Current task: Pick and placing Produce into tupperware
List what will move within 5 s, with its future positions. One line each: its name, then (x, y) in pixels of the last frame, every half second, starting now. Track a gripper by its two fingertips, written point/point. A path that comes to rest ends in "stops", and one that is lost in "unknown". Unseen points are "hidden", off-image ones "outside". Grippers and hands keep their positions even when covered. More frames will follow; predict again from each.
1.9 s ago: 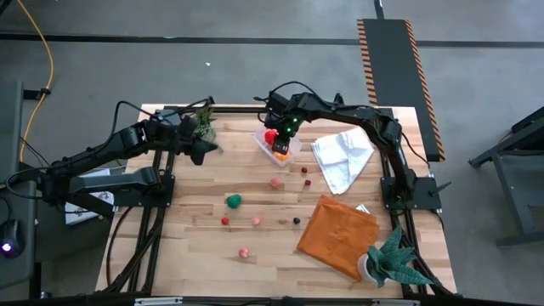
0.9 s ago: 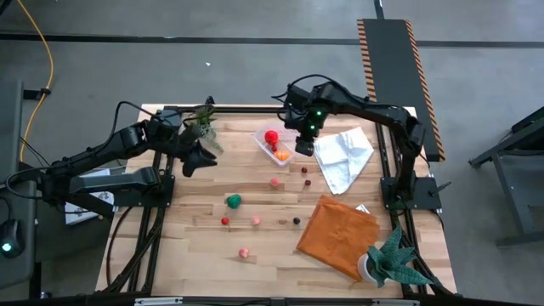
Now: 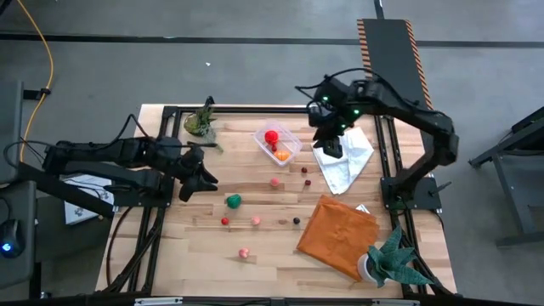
robot's left gripper: (218, 183)/(218, 189) (220, 178)/(221, 186) (226, 187)/(226, 198) (227, 188)/(230, 204) (227, 186)/(231, 202) (230, 188)/(236, 203) (230, 190)/(237, 205) (231, 191)/(237, 206) (230, 192)/(236, 207) stops
robot's right gripper: (315, 147)/(314, 141) (330, 159)/(331, 154) (335, 163)/(337, 158) stops

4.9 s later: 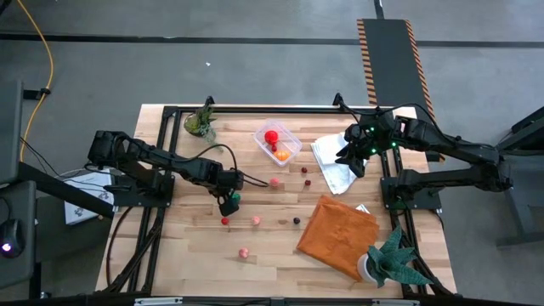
green toy vegetable: (234, 200) (234, 199) (234, 199) (234, 199) (234, 199) (234, 199) (235, 198) (237, 197) (245, 195) (254, 190) (258, 172)
robot's left gripper: (227, 189)/(233, 205) (229, 188)/(232, 206) (230, 190)/(231, 207) (232, 192)/(233, 209) (232, 192)/(233, 208) (232, 194)/(233, 206) (231, 194)/(232, 205) (235, 193)/(236, 204) (243, 191)/(244, 202) (253, 186)/(255, 198) (264, 173)/(265, 185)

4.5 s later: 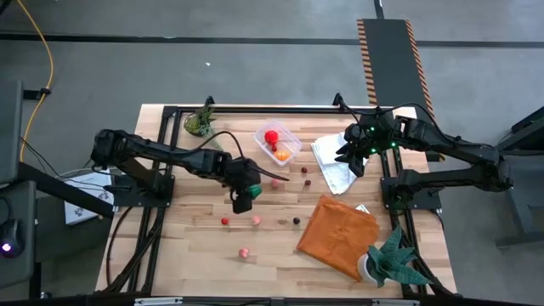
green toy vegetable: (254, 190) (258, 172) (262, 154) (263, 137) (261, 128) (262, 125) (265, 123) (265, 120) (263, 117) (263, 114) (265, 111)
robot's left gripper: (253, 186)/(255, 198) (264, 173)/(265, 185) (264, 151)/(267, 163) (259, 130)/(262, 141) (259, 122)/(262, 133) (261, 121)/(262, 133) (265, 117)/(266, 129) (264, 116)/(265, 128) (262, 113)/(264, 124) (261, 111)/(263, 122) (265, 103)/(267, 114)
robot's right gripper: (335, 159)/(336, 154) (335, 159)/(336, 154) (335, 159)/(336, 154) (334, 158)/(335, 153) (331, 154)/(333, 149) (328, 147)/(330, 142) (328, 145)/(331, 141) stops

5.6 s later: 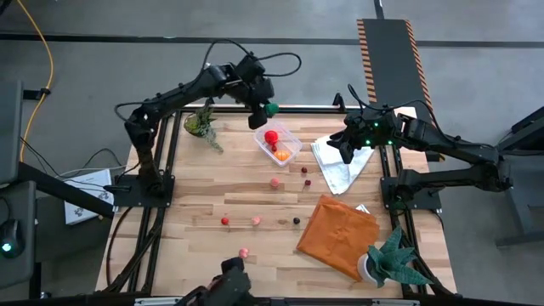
green toy vegetable: (271, 109) (273, 118) (280, 134) (281, 136) (281, 138) (280, 139) (281, 139) (282, 142) stops
robot's left gripper: (269, 106)/(271, 117) (272, 116)/(273, 126) (278, 131)/(279, 141) (280, 132)/(280, 142) (279, 136)/(280, 145) (277, 136)/(279, 145) (277, 136)/(279, 145) (277, 137)/(279, 146) (277, 136)/(279, 146) (277, 136)/(279, 147) (274, 141)/(275, 148)

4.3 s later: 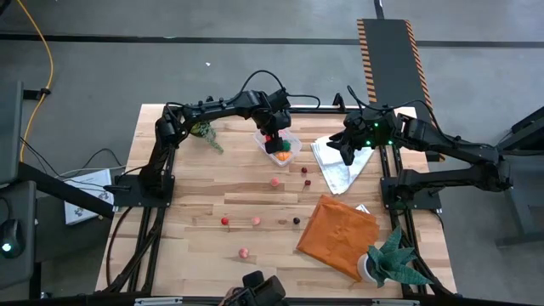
robot's left gripper: (277, 135)/(279, 147) (276, 138)/(278, 147) (277, 137)/(277, 140) (271, 134)/(271, 134) (258, 133)/(258, 133) (235, 144)/(235, 144) (230, 169)/(230, 169) (236, 169)/(236, 169) (232, 173)/(232, 173) stops
robot's right gripper: (327, 144)/(329, 139) (327, 144)/(329, 139) (327, 144)/(329, 139) (327, 144)/(329, 139) (327, 144)/(329, 139) (326, 144)/(328, 140) (309, 156)/(309, 155) (307, 171)/(307, 170) (304, 171)/(306, 170) (302, 172)/(309, 169) (304, 178)/(312, 178)

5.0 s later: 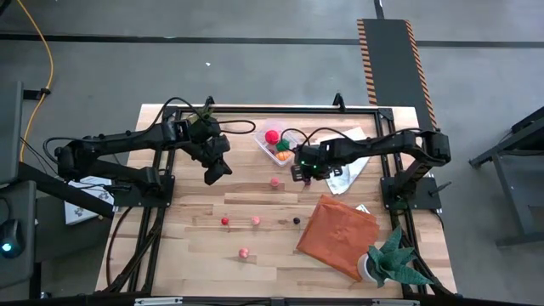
robot's right gripper: (304, 178)/(312, 178) (305, 180)/(313, 180) (302, 184)/(310, 184) (303, 184)/(311, 184) (304, 184)/(311, 183) (303, 183)/(308, 183) (291, 180)/(296, 179) (281, 172)/(285, 171) (279, 151)/(283, 149) (282, 144)/(285, 143) (283, 142)/(286, 139)

